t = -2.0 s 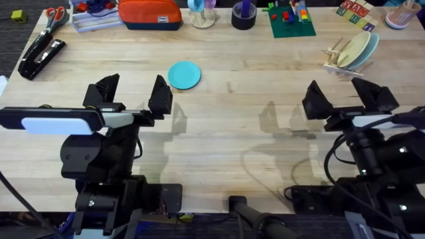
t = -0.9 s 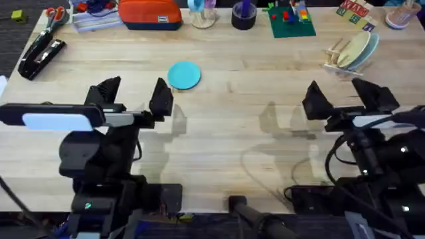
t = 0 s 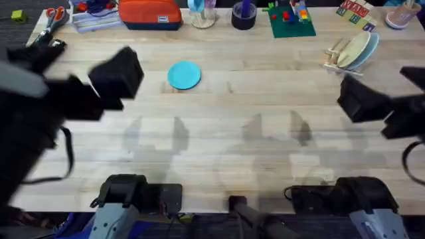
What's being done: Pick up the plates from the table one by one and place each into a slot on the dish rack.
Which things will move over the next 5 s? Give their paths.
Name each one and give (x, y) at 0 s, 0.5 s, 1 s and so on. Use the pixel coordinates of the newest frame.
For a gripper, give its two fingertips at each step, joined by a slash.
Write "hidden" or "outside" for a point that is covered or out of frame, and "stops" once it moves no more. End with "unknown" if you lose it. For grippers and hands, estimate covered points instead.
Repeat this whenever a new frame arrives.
robot's left gripper: (61, 44)/(121, 45) (53, 3)/(116, 3) outside/(125, 0) (83, 3)/(113, 4) (100, 12)/(100, 12) (118, 27)/(118, 27) (147, 52)/(147, 52) (160, 60)/(160, 60) (165, 64)/(165, 64) (168, 71)/(168, 71) (174, 75)/(174, 74)
robot's right gripper: (351, 76)/(403, 70) (363, 44)/(419, 37) (363, 35)/(418, 28) (359, 36)/(413, 26) stops

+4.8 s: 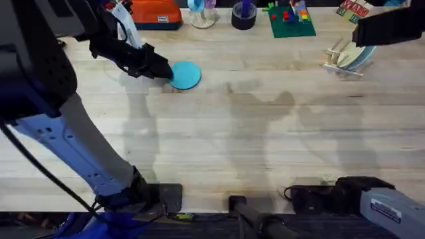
robot's right gripper: (359, 36)/(413, 25) (359, 36)/(413, 25) (358, 36)/(411, 26) (325, 40)/(365, 35) (281, 36)/(314, 36) (248, 44)/(278, 47) (228, 45)/(255, 50) (211, 48)/(237, 56) (202, 54)/(228, 64) (193, 49)/(218, 61) (185, 68)/(209, 78)

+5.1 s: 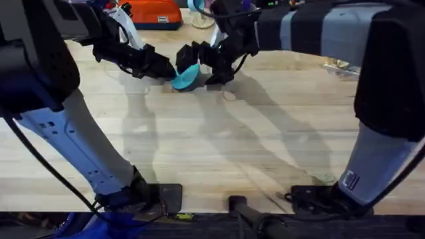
teal plate: (185, 74) (185, 74) (185, 74) (184, 73) (183, 74) (181, 67) (191, 52) (228, 25) (287, 23) (341, 21) (359, 23)
robot's left gripper: (174, 73)/(174, 73) (174, 73)/(174, 73) (174, 73)/(174, 73) (173, 73)/(173, 73) (174, 73)/(174, 73) (166, 61)/(166, 61) (152, 51)/(152, 51) (141, 53)/(141, 53) (130, 68)/(130, 68) (123, 72)/(132, 73) (109, 71)/(147, 74)
robot's right gripper: (183, 71)/(206, 81) (178, 67)/(201, 78) (184, 71)/(196, 77) (189, 72)/(189, 72) (188, 73)/(188, 73) (186, 73)/(186, 73) (197, 58)/(197, 58) (236, 25)/(236, 25) (295, 22)/(295, 22) (352, 18)/(352, 18) (378, 13)/(378, 13)

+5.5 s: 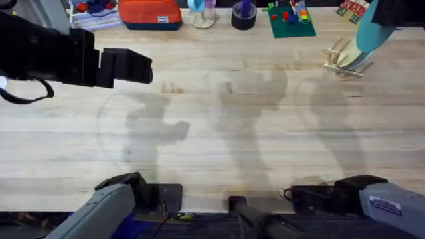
teal plate: (377, 25) (391, 38) (402, 46) (406, 47) (407, 44) (404, 42) (394, 43) (390, 42) (391, 40) (385, 42) (379, 47)
robot's right gripper: (389, 20)/(389, 20) (392, 25)/(392, 25) outside outside (422, 40)/(422, 40) (418, 38)/(418, 38) (403, 39)/(403, 39) (399, 34)/(399, 34) (404, 35)/(404, 35) (396, 39)/(396, 39) (389, 44)/(389, 44)

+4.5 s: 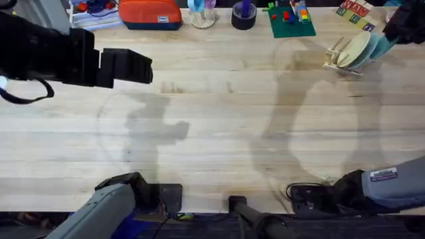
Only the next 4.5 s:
teal plate: (385, 42) (379, 47) (381, 44) (381, 44) (381, 44) (379, 45) (374, 53) stops
robot's right gripper: (396, 39)/(396, 39) (389, 44)/(389, 44) (390, 41)/(390, 41) (390, 39)/(390, 39) (390, 40)/(390, 40) (389, 41)/(389, 41) (386, 41)/(391, 42) (395, 36)/(410, 38) (407, 32)/outside (399, 46)/outside

